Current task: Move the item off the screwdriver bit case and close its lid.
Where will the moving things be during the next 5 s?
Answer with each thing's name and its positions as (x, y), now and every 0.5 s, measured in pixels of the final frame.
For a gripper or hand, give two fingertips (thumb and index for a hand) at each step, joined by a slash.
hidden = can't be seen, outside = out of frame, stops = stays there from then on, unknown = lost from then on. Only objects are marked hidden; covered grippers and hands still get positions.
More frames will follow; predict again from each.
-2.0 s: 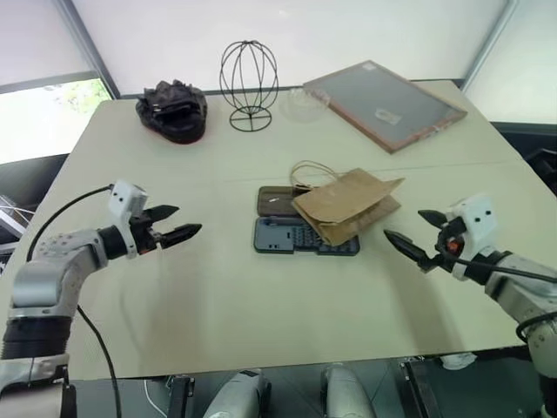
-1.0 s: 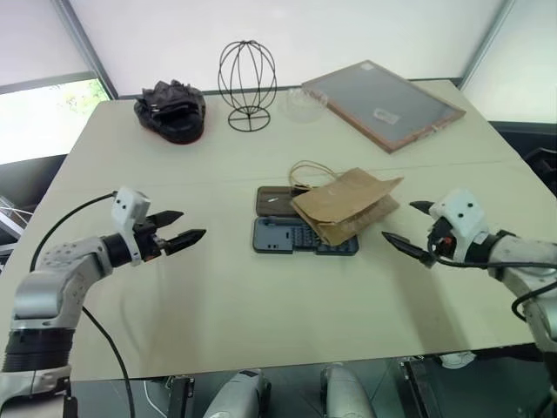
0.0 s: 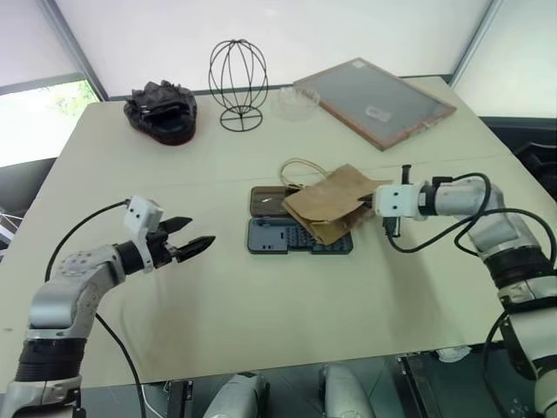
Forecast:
brown paper bag: (335, 202) (429, 154) (476, 188) (482, 193) (486, 195) (477, 189) (471, 187) (470, 186) (473, 187) (475, 188) (484, 192)
screwdriver bit case with hinged lid: (300, 220) (302, 221) (301, 221) (298, 221) (300, 221) (293, 220) (285, 217) (274, 255) (275, 260) (276, 260) (281, 260)
left gripper: (192, 219)/(216, 237) (198, 219)/(221, 236) (210, 218)/(232, 236) (213, 216)/(233, 233) (217, 199)/(235, 223) (215, 203)/(235, 227) (211, 204)/(233, 228) (211, 208)/(232, 231) (211, 207)/(233, 231) (223, 209)/(245, 233) (245, 260)/(250, 267)
right gripper: (358, 199)/(359, 202) (438, 160)/(440, 165) (469, 183)/(471, 188) (500, 164)/(492, 181) (391, 152)/(369, 172) (336, 172)/(322, 190) (328, 189)/(326, 196) (309, 212)/(308, 216) (304, 214)/(304, 218) (319, 169)/(316, 206) (324, 170)/(314, 206)

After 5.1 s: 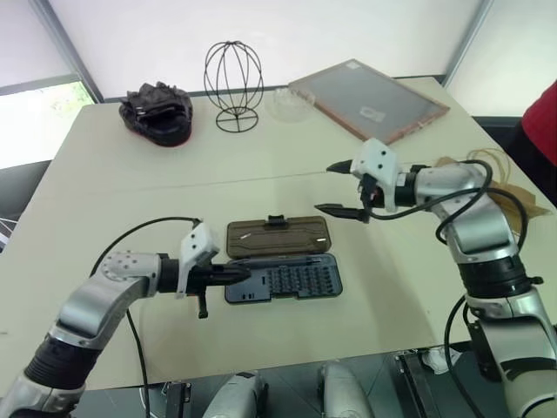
brown paper bag: (486, 193) (486, 194) (480, 193) (468, 192) (477, 194) (483, 196) (483, 194) (483, 194) (481, 195) (473, 196) (479, 197)
left gripper: (250, 270)/(251, 274) (249, 287)/(249, 290) (247, 289)/(247, 293) (245, 291)/(245, 295) (237, 243)/(237, 246) (226, 197)/(225, 201) (225, 221)/(224, 224) (248, 280)/(248, 283) (247, 285)/(247, 288) (244, 292)/(244, 295) (246, 287)/(246, 290)
right gripper: (326, 170)/(314, 206) (308, 192)/(298, 216) (298, 218)/(296, 226) (292, 220)/(292, 226) (288, 207)/(289, 210) (291, 203)/(292, 205) (297, 195)/(297, 198) (299, 188)/(297, 195) (291, 198)/(287, 220) (287, 219)/(292, 226) (291, 213)/(294, 218)
human hand: outside outside outside outside outside (510, 120)/(495, 122) (507, 121)/(492, 122) (508, 124)/(493, 127) (502, 130)/(488, 132) (504, 141)/(490, 142) (527, 151)/(514, 148)

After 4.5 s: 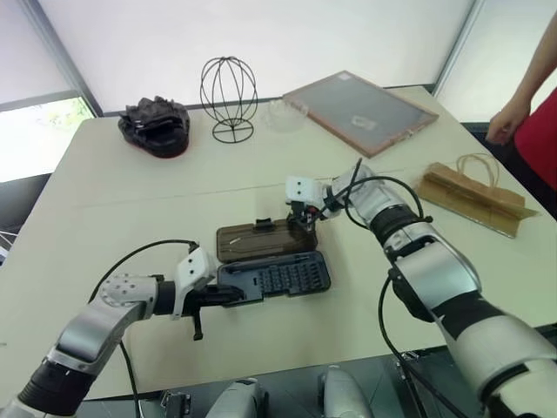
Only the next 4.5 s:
brown paper bag: (473, 196) (479, 197) (484, 198) (486, 198) (487, 198) (489, 198) (491, 198) (492, 199) (492, 199) (482, 197)
screwdriver bit case with hinged lid: (272, 262) (273, 259) (275, 257) (276, 257) (278, 261) (280, 263) (283, 270) (287, 277) (288, 281) (283, 281)
left gripper: (244, 292)/(244, 295) (246, 287)/(246, 290) (248, 282)/(248, 286) (249, 258)/(248, 262) (244, 239)/(243, 242) (246, 226)/(245, 230) (262, 230)/(261, 233) (278, 234)/(276, 237) (282, 247)/(281, 249) (272, 259)/(269, 261)
right gripper: (287, 219)/(292, 226) (291, 213)/(294, 218) (295, 208)/(296, 211) (297, 203)/(298, 213) (297, 195)/(298, 219) (300, 187)/(301, 224) (293, 229)/(293, 253) (285, 270)/(286, 282) (280, 296)/(281, 300) (276, 295)/(278, 300)
human hand: (504, 141)/(490, 142) (527, 151)/(514, 148) (550, 160)/(537, 155) (554, 165)/(543, 163) (552, 168)/(541, 166) (554, 169)/(543, 168) (554, 170)/(545, 169) (555, 172)/(547, 171) (555, 173)/(548, 170) (547, 170)/(533, 160)

